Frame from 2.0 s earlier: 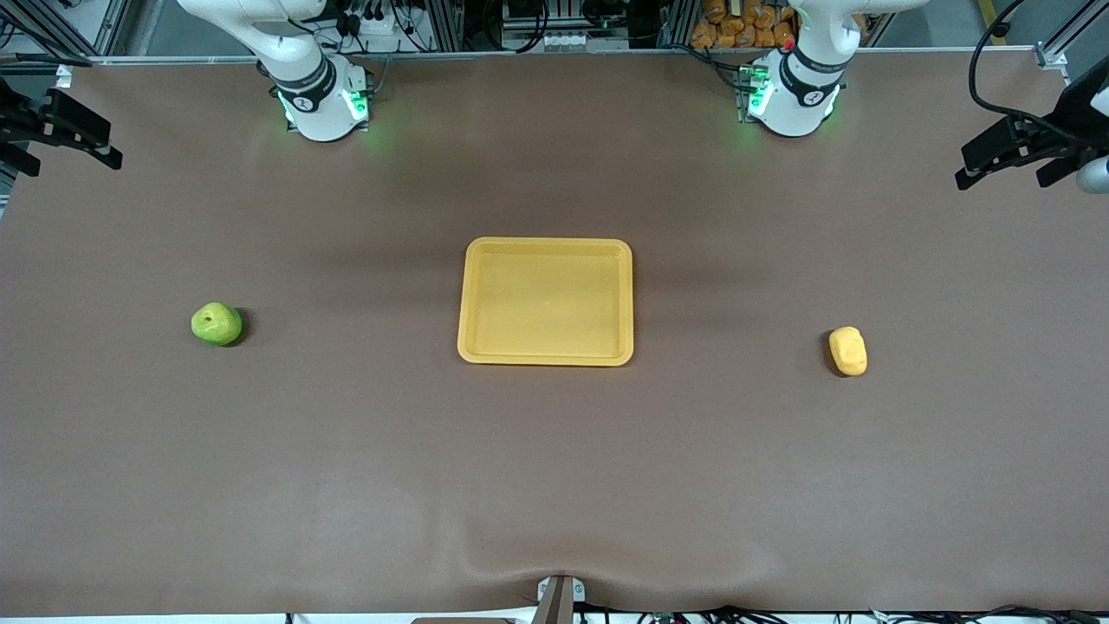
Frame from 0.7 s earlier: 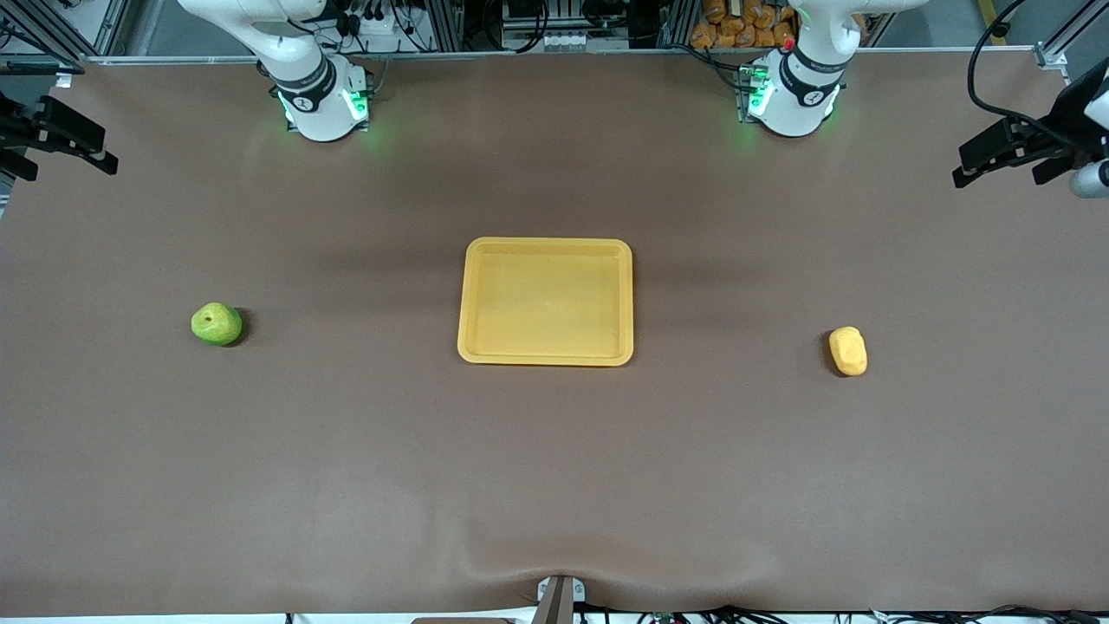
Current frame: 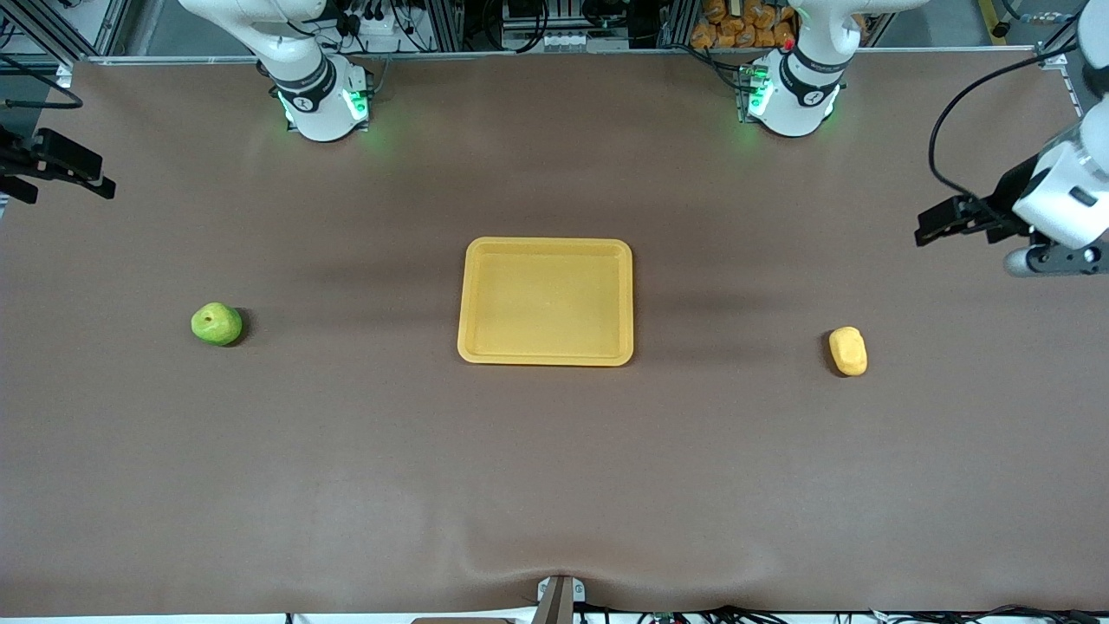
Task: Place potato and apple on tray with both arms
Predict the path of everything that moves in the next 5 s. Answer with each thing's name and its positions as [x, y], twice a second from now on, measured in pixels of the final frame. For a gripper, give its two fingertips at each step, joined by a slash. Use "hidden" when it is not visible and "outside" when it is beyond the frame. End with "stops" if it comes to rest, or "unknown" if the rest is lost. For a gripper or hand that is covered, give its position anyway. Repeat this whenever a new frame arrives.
yellow potato: [847, 350] [847, 350] [847, 350] [847, 350] [847, 350] [847, 350] [847, 350] [848, 350] [851, 346] [842, 333] [803, 318]
robot's left gripper: [925, 243]/[993, 239] [889, 278]/[950, 275] [858, 312]/[912, 309] [849, 327]/[902, 325] [843, 344]/[894, 342] [842, 358]/[889, 355] [835, 361]/[882, 357] [842, 365]/[879, 361] [845, 366]/[871, 363] [842, 351]/[869, 350] [793, 337]/[822, 335]
robot's right gripper: [39, 196]/[112, 192] [58, 214]/[127, 210] [62, 230]/[130, 226] [81, 265]/[144, 263] [93, 286]/[153, 286] [111, 309]/[167, 311] [140, 325]/[190, 329] [160, 328]/[208, 331] [169, 323]/[216, 327] [177, 319]/[221, 323] [185, 316]/[228, 320]

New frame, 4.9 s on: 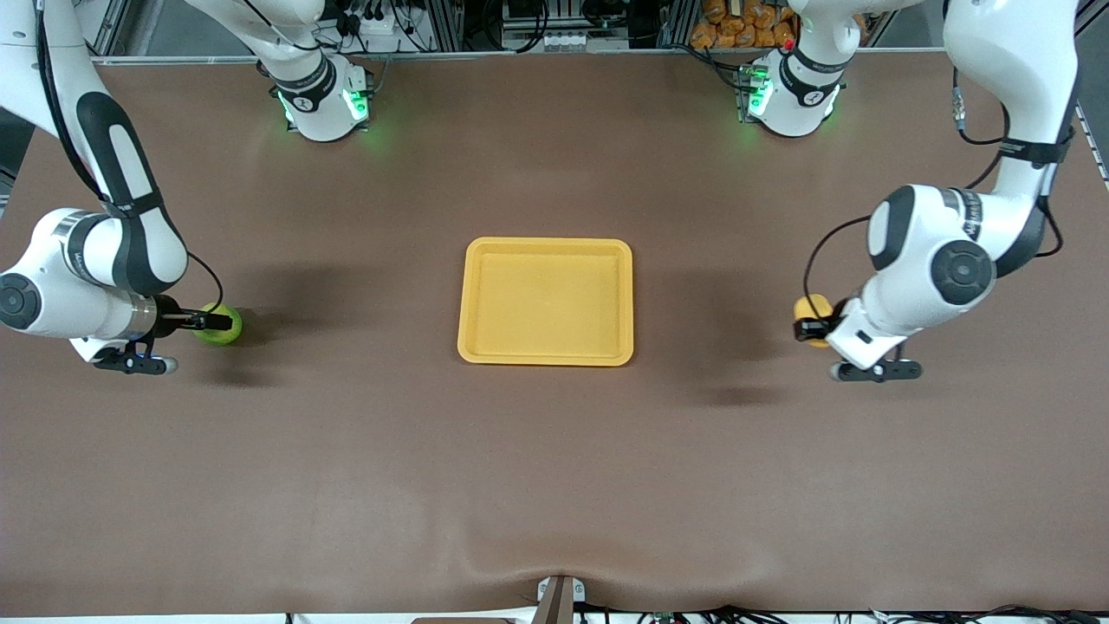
green apple: [217, 324] [218, 323] [220, 319] [215, 312] [212, 307] [219, 308] [245, 305] [280, 302] [342, 291] [394, 288] [435, 290]
yellow potato: [814, 321] [747, 305] [698, 289] hidden hidden [613, 295] [612, 298] hidden hidden [608, 310] [608, 310]
robot's left gripper: [806, 340]/[835, 339] [738, 327]/[767, 326] [671, 309]/[701, 308] [615, 307]/[643, 305] [597, 307]/[623, 305] [599, 312]/[624, 311] [598, 317]/[627, 315] [584, 326]/[629, 321] [608, 344]/[660, 333] [660, 327]/[718, 316] [714, 293]/[777, 280]
robot's right gripper: [184, 316]/[227, 321] [190, 316]/[232, 320] [201, 307]/[237, 310] [191, 302]/[228, 307] [185, 299]/[225, 304] [196, 301]/[238, 303] [224, 297]/[266, 300] [259, 297]/[302, 297] [324, 284]/[369, 288] [368, 278]/[414, 283] [422, 284]/[465, 286]

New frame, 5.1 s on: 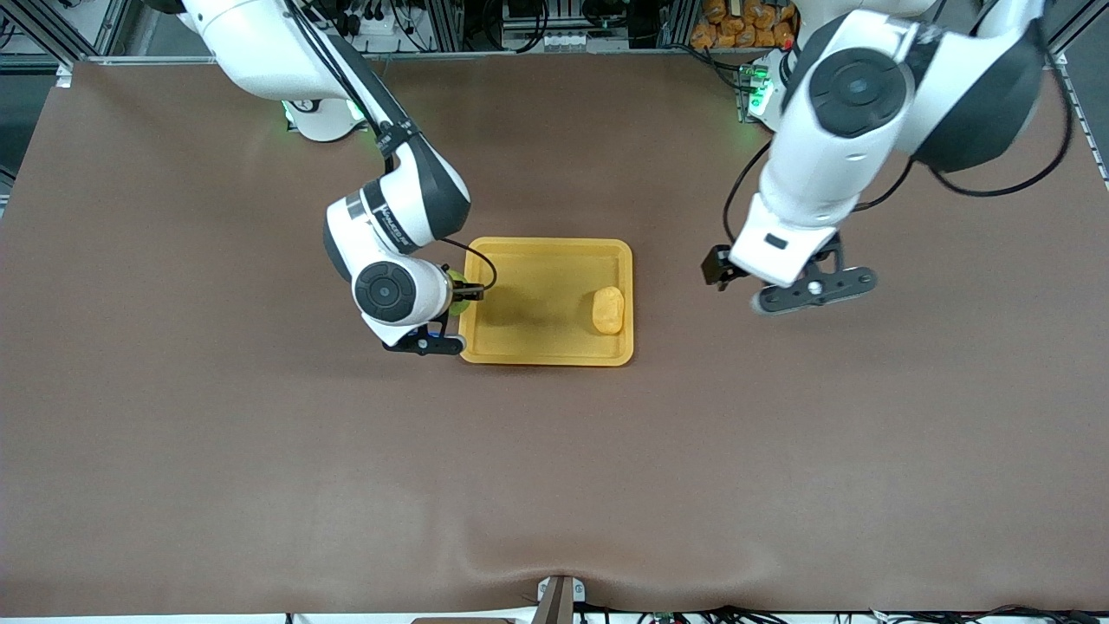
green apple: [445, 291] [474, 298] hidden hidden hidden [490, 298] stops
robot's left gripper: [727, 287]/[791, 272] [776, 264]/[842, 245] [841, 238]/[911, 224] [911, 231]/[983, 217] [938, 207]/[1012, 196] [946, 188]/[1023, 184] [950, 186]/[1026, 182] [946, 185]/[1020, 178] stops
robot's right gripper: [428, 286]/[470, 289] [456, 293]/[497, 295] [473, 292]/[512, 295] [470, 292]/[512, 296] [466, 290]/[511, 295] [454, 287]/[501, 292] [392, 295]/[444, 306] [333, 301]/[385, 318] [266, 298]/[318, 319] [173, 290]/[223, 312] [87, 263]/[146, 279]

